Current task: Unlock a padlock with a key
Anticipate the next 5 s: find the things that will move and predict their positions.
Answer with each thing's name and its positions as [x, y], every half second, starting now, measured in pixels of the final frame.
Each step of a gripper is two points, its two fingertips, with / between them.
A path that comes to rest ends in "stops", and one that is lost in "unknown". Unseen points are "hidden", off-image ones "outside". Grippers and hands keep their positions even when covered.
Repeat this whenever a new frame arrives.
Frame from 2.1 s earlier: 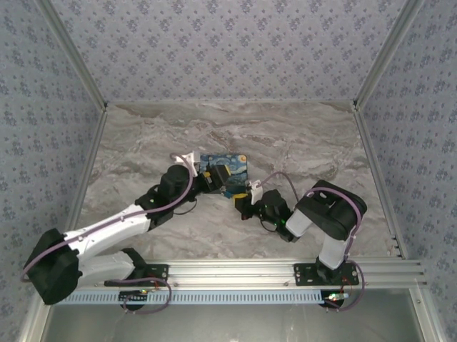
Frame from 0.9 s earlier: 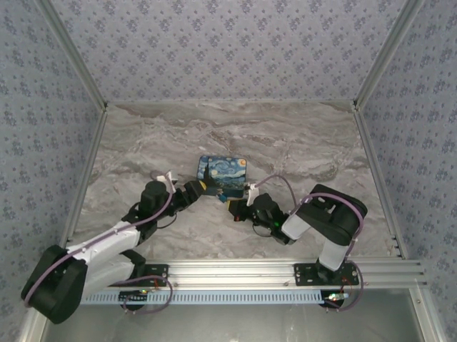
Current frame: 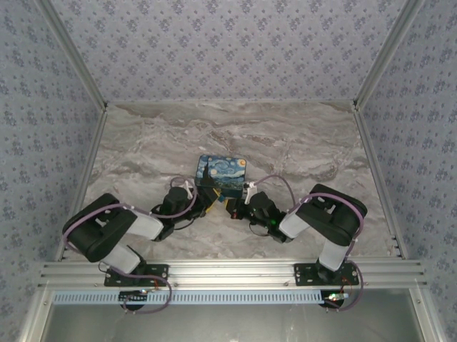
small blue padlock: [221, 197] [221, 197] [221, 196] [221, 195] [219, 195] [218, 195] [217, 194] [217, 193] [217, 191] stops
small silver key: [225, 202] [225, 202] [224, 201] [224, 201] [223, 200] [221, 200] [220, 199] [220, 198] [221, 196] [221, 194] [223, 193]
robot's left gripper: [214, 199]/[218, 192] [218, 199]/[221, 194] [221, 196]/[222, 193] [221, 195]/[222, 194] [221, 195]/[221, 193] [218, 194]/[218, 193] [217, 193]/[217, 193] [216, 192]/[217, 192] [217, 189]/[217, 189] stops
robot's right gripper: [226, 202]/[227, 202] [226, 202]/[226, 202] [226, 202]/[227, 202] [226, 202]/[228, 202] [226, 201]/[231, 202] [233, 198]/[249, 198] [245, 194]/[265, 189] [249, 204]/[271, 190] [244, 215]/[262, 192] [242, 216]/[254, 195] [237, 209]/[245, 196]

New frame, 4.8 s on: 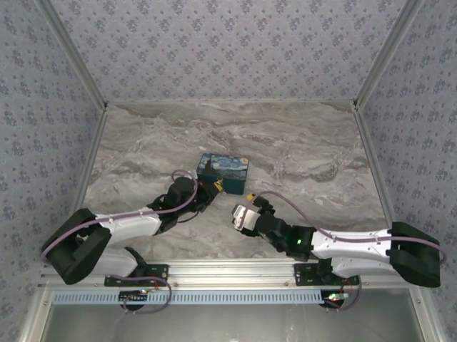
robot's left gripper: [218, 187]/[218, 187] [218, 188]/[219, 187] [219, 187]/[219, 187] [219, 187]/[219, 187] [219, 188]/[219, 187] [218, 187]/[219, 187] [218, 187]/[218, 187] [216, 191]/[221, 183] [208, 191]/[216, 180] [197, 171]/[205, 160] [182, 150]/[197, 144]
robot's right gripper: [239, 215]/[249, 198] [233, 208]/[239, 195] [225, 202]/[229, 193] [223, 198]/[227, 192] [226, 194]/[227, 193] [226, 193]/[226, 193] [224, 194]/[225, 194] [223, 196]/[223, 196] [226, 200]/[226, 200] stops

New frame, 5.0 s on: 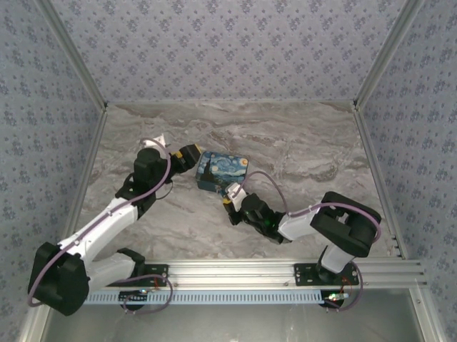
Starry Night tin box: [222, 172] [222, 172] [222, 172] [222, 172] [222, 172] [222, 172] [222, 173] [222, 174] [225, 174] [229, 175] [232, 175]
small blue padlock: [221, 192] [221, 193] [221, 193] [221, 193] [220, 193] [221, 193] [222, 193] [224, 194] [230, 196] [237, 197] [237, 199]
small silver key: [224, 198] [224, 199] [224, 199] [224, 199] [223, 199] [223, 199] [226, 199] [227, 201] [232, 203] [240, 203] [237, 205]
robot's left gripper: [181, 152]/[195, 145] [177, 151]/[191, 144] [182, 154]/[194, 146] [180, 157]/[193, 149] [183, 161]/[197, 153] [196, 169]/[208, 162] [196, 174]/[205, 168] [196, 183]/[205, 177] [202, 187]/[211, 181] [205, 189]/[214, 184] [209, 188]/[218, 183]
robot's right gripper: [226, 200]/[226, 200] [225, 201]/[225, 201] [225, 202]/[225, 201] [224, 202]/[224, 201] [223, 202]/[223, 201] [222, 202]/[222, 201] [224, 200]/[224, 200] [226, 202]/[227, 202] [232, 205]/[233, 205] [243, 205]/[244, 205] [253, 202]/[262, 203]

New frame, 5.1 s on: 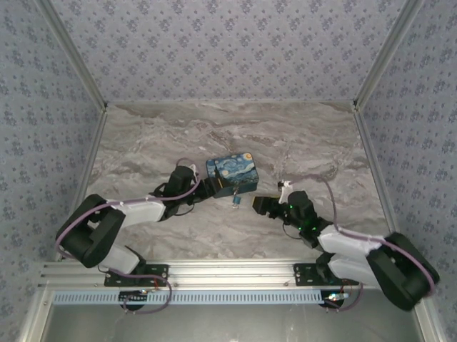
Starry Night tin box: [233, 175] [241, 176] [243, 177] [243, 177] [243, 177] [242, 177] [242, 177] stops
robot's left gripper: [211, 188]/[220, 183] [220, 188]/[230, 184] [209, 184]/[221, 178] [213, 180]/[225, 174] [216, 179]/[226, 173] [215, 179]/[226, 174] [215, 179]/[226, 174] [215, 179]/[226, 174] [214, 178]/[224, 173] stops
robot's right gripper: [254, 199]/[266, 198] [260, 201]/[276, 200] [251, 202]/[266, 200] [240, 198]/[253, 196] [240, 197]/[251, 195] [239, 195]/[248, 193] [239, 195]/[245, 194] [241, 196]/[244, 196] [243, 196]/[243, 196] [246, 195]/[246, 195] [249, 192]/[249, 192]

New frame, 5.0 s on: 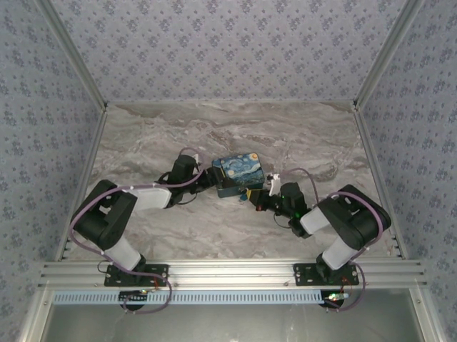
Starry Night tin box: [239, 175] [237, 175] [230, 172] [226, 172] stops
small blue padlock: [244, 196] [246, 194] [256, 199] [267, 214] [267, 221] stops
small silver key: [241, 202] [243, 199] [253, 204] [263, 220] [264, 228] stops
robot's left gripper: [211, 178]/[222, 173] [209, 178]/[220, 172] [200, 174]/[211, 167] [191, 171]/[203, 164] [182, 166]/[196, 159] [180, 166]/[194, 160] [173, 164]/[187, 157] [154, 163]/[173, 158] [133, 164]/[159, 158] [124, 173]/[152, 169] [121, 181]/[147, 176]
robot's right gripper: [249, 192]/[249, 192] [252, 190]/[252, 190] [265, 195]/[265, 195] [272, 213]/[272, 213] [271, 217]/[271, 217] [268, 214]/[268, 214] [267, 212]/[271, 213] [278, 189]/[285, 190] [291, 177]/[313, 178] [303, 172]/[329, 171] [304, 171]/[329, 171]

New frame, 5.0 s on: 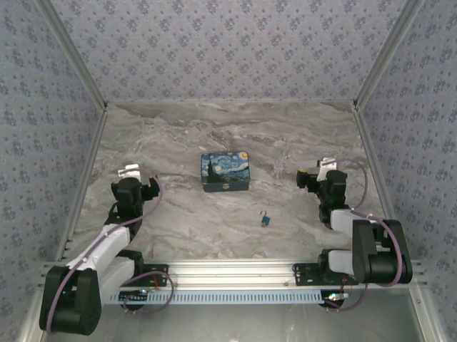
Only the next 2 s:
robot's left gripper: [121, 181]/[148, 175] [127, 174]/[153, 171] [133, 167]/[158, 167] [126, 159]/[150, 156] [127, 161]/[151, 159]

